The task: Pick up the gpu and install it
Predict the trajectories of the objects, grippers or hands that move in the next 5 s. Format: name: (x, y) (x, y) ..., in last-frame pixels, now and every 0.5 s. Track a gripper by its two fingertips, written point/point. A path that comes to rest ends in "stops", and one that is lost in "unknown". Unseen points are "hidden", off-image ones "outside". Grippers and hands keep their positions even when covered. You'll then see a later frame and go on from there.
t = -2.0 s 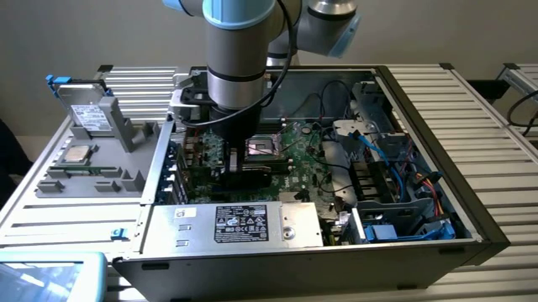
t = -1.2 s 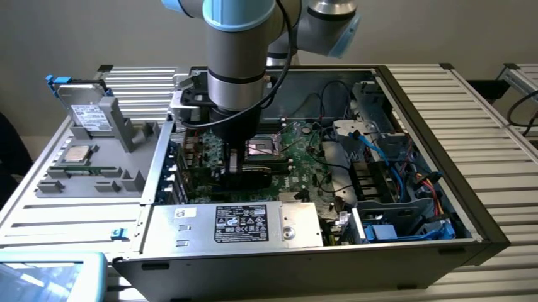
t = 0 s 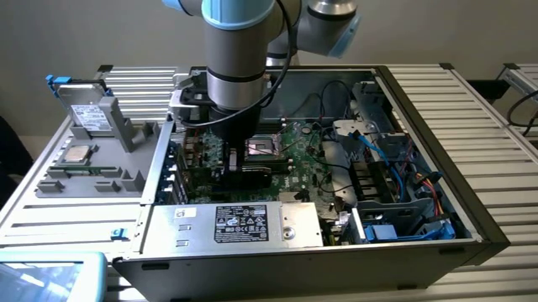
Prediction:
gripper: (234, 172)/(233, 187) (233, 164)/(233, 180) (233, 156)/(232, 172) (232, 151)/(231, 167) (232, 154)/(232, 164) (230, 158)/(230, 160) (225, 160)/(225, 161) (222, 161)/(222, 162) stops

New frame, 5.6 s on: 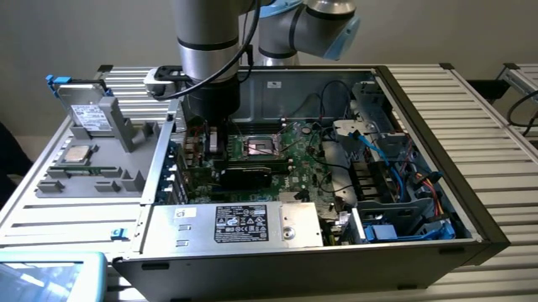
gripper: (222, 165)/(222, 166) (222, 165)/(222, 166) (222, 165)/(222, 166) (222, 166)/(222, 166) (222, 168)/(222, 169) (221, 162)/(221, 163) (227, 162)/(227, 162) (233, 162)/(233, 163) (237, 163)/(237, 164) stops

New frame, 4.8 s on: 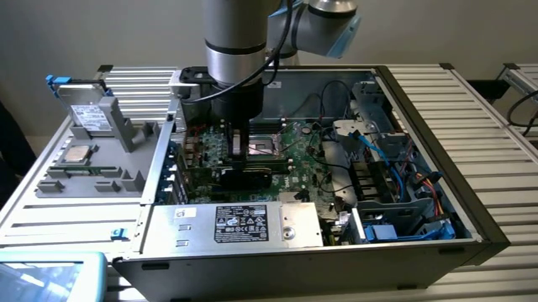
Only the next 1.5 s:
gripper: (239, 166)/(239, 167) (239, 167)/(239, 168) (238, 160)/(238, 160) (238, 155)/(238, 155)

